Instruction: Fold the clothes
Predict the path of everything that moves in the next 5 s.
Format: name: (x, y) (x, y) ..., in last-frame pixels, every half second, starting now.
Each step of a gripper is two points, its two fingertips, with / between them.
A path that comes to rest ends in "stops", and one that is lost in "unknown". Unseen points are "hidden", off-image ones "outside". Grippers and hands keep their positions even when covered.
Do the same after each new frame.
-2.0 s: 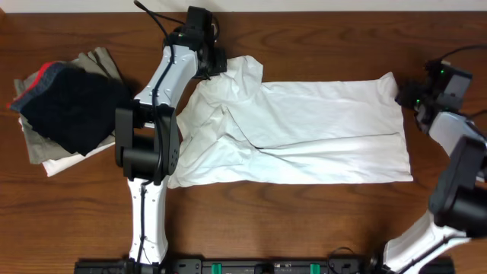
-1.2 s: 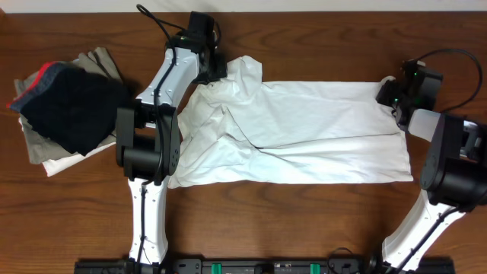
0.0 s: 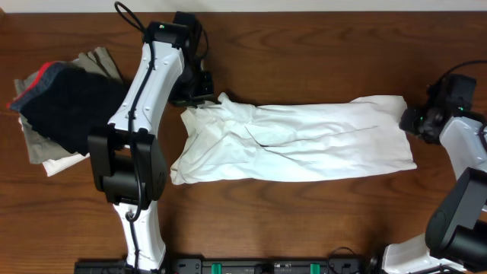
white t-shirt: (294, 142) (294, 142) (294, 142) (294, 142) (295, 145) (293, 152) (294, 155) (294, 155) (294, 154) (298, 151) (303, 148)
robot's left gripper: (200, 106)/(200, 106) (200, 105)/(201, 105) (202, 104)/(203, 104) (203, 104)/(203, 103) (195, 120)/(195, 119) (202, 136)/(203, 136) (202, 162)/(203, 162) (199, 170)/(204, 170) (201, 166)/(206, 166) (204, 160)/(208, 160) (205, 158)/(209, 158)
robot's right gripper: (410, 123)/(412, 123) (411, 110)/(420, 115) (398, 113)/(408, 119) (401, 113)/(401, 113) (425, 106)/(425, 106) (425, 114)/(425, 114) (410, 135)/(410, 135) (406, 145)/(406, 145) (404, 130)/(404, 130) (399, 95)/(399, 95) (401, 69)/(401, 69)

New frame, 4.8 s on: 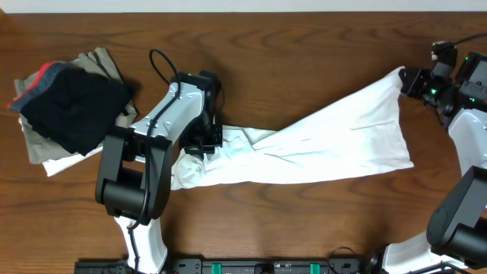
white t-shirt: (304, 147) (301, 150) (298, 151) stops
robot's left gripper: (204, 159)/(209, 158) (205, 158)/(209, 158) (205, 158)/(209, 158) (205, 158)/(209, 158) (204, 158)/(209, 158) (204, 159)/(208, 159) (203, 139)/(215, 138) (246, 140)/(260, 140) (240, 144)/(256, 143) (247, 149)/(249, 149) (276, 143)/(277, 143)
robot's right gripper: (402, 71)/(402, 71) (401, 90)/(401, 90) (417, 118)/(419, 119) (416, 127)/(418, 128) (403, 131)/(405, 132) (388, 144)/(393, 146) stops

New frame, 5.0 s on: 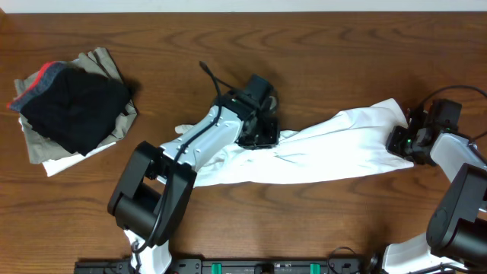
robot's left gripper: (276, 143)/(277, 143) (284, 160)/(286, 160) (261, 147)/(277, 150) (213, 126)/(234, 127) (224, 142)/(245, 142) (238, 146)/(239, 146) (231, 146)/(232, 146) (228, 172)/(237, 174) (228, 147)/(241, 150) (229, 149)/(245, 154) (234, 144)/(253, 152)

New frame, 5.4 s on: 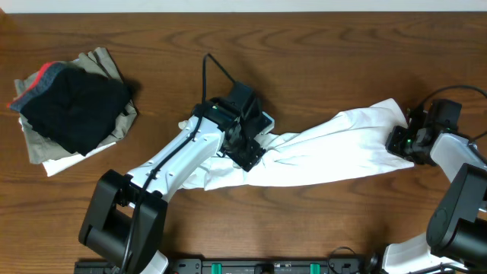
robot's left gripper: (240, 145)/(258, 162) (245, 143)/(260, 162) (256, 172)/(257, 172) (261, 208)/(266, 211) (234, 183)/(242, 188) (225, 211)/(246, 218) (239, 225)/(259, 230) (227, 215)/(246, 214) (225, 224)/(246, 218) (223, 221)/(244, 212) (224, 220)/(246, 209)

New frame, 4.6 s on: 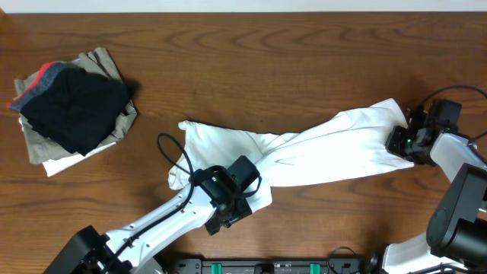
robot's left gripper: (221, 223)/(242, 213) (226, 219)/(245, 210) (239, 217)/(240, 217) (229, 172)/(231, 172) (217, 145)/(221, 143) (220, 142)/(225, 139) (222, 155)/(232, 148) (222, 151)/(233, 145) (229, 145)/(229, 145) (206, 121)/(207, 121) (199, 135)/(199, 134)

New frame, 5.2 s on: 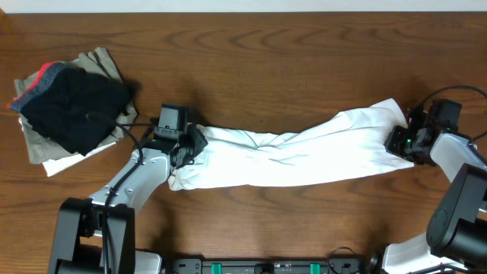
white t-shirt: (293, 155) (293, 155) (293, 155) (293, 155) (293, 154) (293, 154) (293, 154) (296, 154) (305, 153) (313, 152) (322, 151)
robot's left gripper: (196, 144)/(197, 143) (191, 144)/(193, 142) (204, 126)/(208, 124) (251, 153)/(253, 152) (249, 160)/(250, 159) (241, 137)/(243, 137) (232, 144)/(234, 144) (227, 146)/(229, 146) stops
robot's right gripper: (386, 143)/(393, 146) (386, 143)/(393, 146) (386, 143)/(393, 146) (386, 143)/(393, 146) (385, 143)/(394, 146) (381, 137)/(398, 145) (407, 128)/(425, 139) (386, 132)/(396, 139) (385, 138)/(385, 138) (452, 135)/(452, 135) (399, 132)/(399, 132)

